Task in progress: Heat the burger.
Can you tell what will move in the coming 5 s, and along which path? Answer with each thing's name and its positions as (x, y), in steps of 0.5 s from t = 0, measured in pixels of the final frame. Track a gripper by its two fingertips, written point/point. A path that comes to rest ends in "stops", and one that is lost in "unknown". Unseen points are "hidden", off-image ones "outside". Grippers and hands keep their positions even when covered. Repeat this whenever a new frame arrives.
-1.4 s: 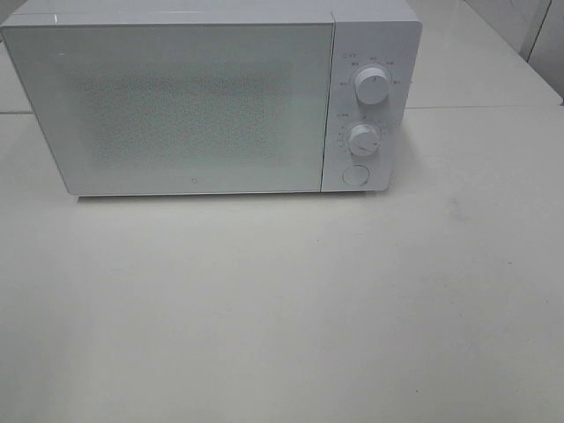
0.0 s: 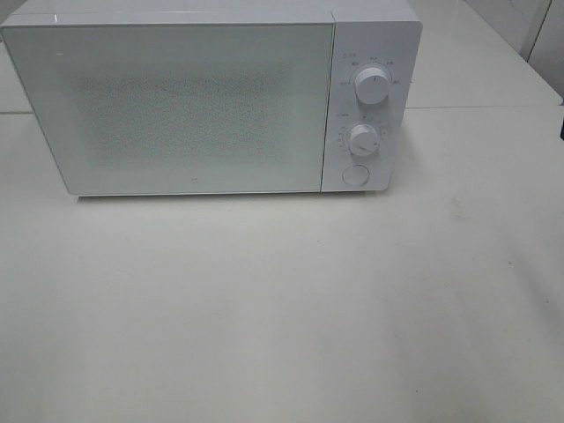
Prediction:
black robot gripper: outside outside (515, 123)/(522, 113) (455, 153)/(462, 144) (386, 183)/(393, 176) (359, 178)/(365, 174) (368, 176)/(373, 175) (382, 185)/(384, 190) (375, 194)/(375, 202) (361, 192)/(361, 199) (360, 177)/(360, 184)

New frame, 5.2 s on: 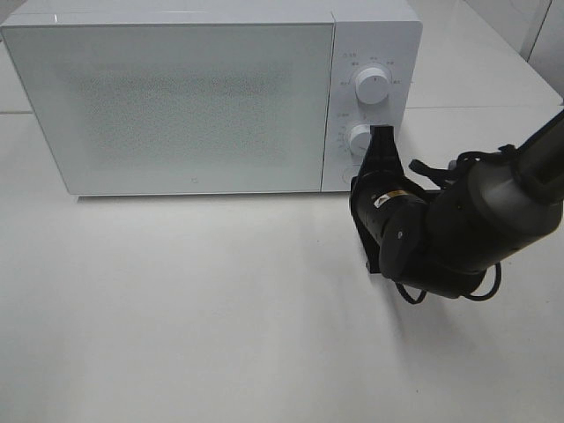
white microwave door: (181, 109) (181, 109) (181, 109) (181, 109) (179, 112) (155, 148) (124, 183) (72, 213) (44, 229) stops
black robot gripper: (359, 177)/(359, 184) (355, 175)/(355, 181) (356, 171)/(356, 177) (355, 170)/(355, 177) (354, 170)/(354, 176) (353, 171)/(353, 177) (353, 170)/(353, 177) (354, 168)/(354, 175) (353, 175)/(354, 182) (332, 180)/(350, 185) (315, 191)/(348, 187)

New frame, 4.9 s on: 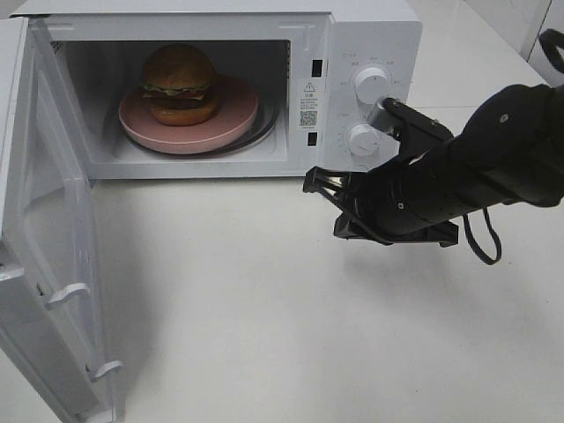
black robot gripper: (311, 180)/(345, 182) (326, 220)/(357, 199) (381, 204)/(379, 160) (354, 210)/(348, 137) (330, 201)/(321, 123) (307, 188)/(294, 112) (283, 175)/(268, 101) (257, 172)/(245, 100) (230, 172)/(222, 101) (206, 170)/(203, 103) (196, 162)/(195, 115)

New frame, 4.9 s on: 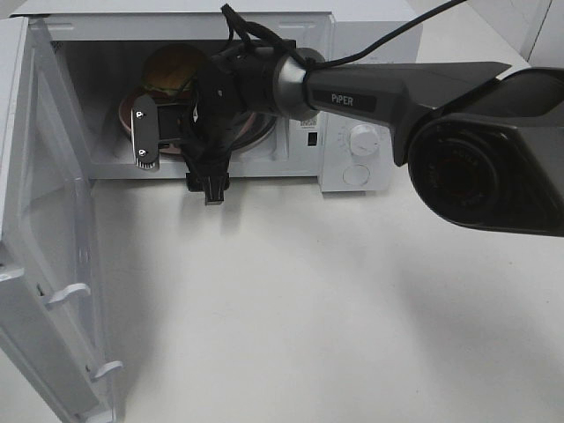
pink plate: (189, 115) (189, 115) (191, 115) (192, 123) (186, 136) (205, 146) (235, 159) (272, 182) (315, 213) (421, 216) (517, 212)
burger: (180, 85) (180, 85) (182, 85) (179, 92) (170, 103) (187, 114) (215, 123) (248, 142) (285, 168) (399, 163) (505, 156)
black robot gripper: (196, 165)/(195, 110) (195, 149)/(195, 135) (199, 148)/(198, 137) (205, 156)/(203, 146) (206, 167)/(204, 157) (231, 178)/(228, 167) (271, 189)/(269, 177) (324, 213)/(321, 199) (384, 246)/(381, 231) (484, 254)/(483, 239) (562, 253)/(562, 238)

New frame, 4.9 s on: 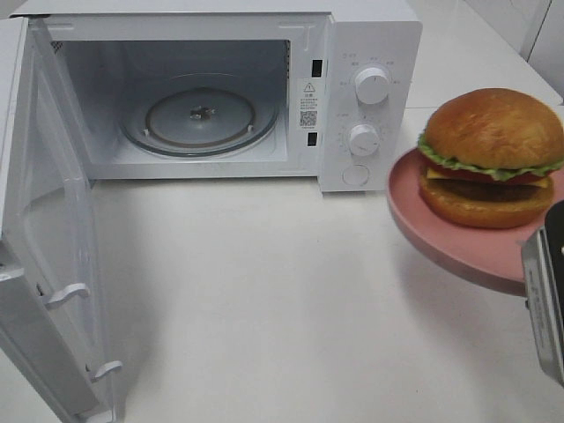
pink plate: (506, 218) (562, 187) hidden hidden hidden hidden (562, 304) stops
burger: (491, 159) (562, 144) hidden hidden hidden hidden hidden hidden hidden hidden hidden
black robot gripper: (562, 260)/(562, 245) (562, 225)/(562, 211) (562, 254)/(562, 241) (562, 288)/(562, 275) (562, 294)/(562, 282) (540, 305)/(562, 277) (522, 313)/(562, 273) outside outside outside outside

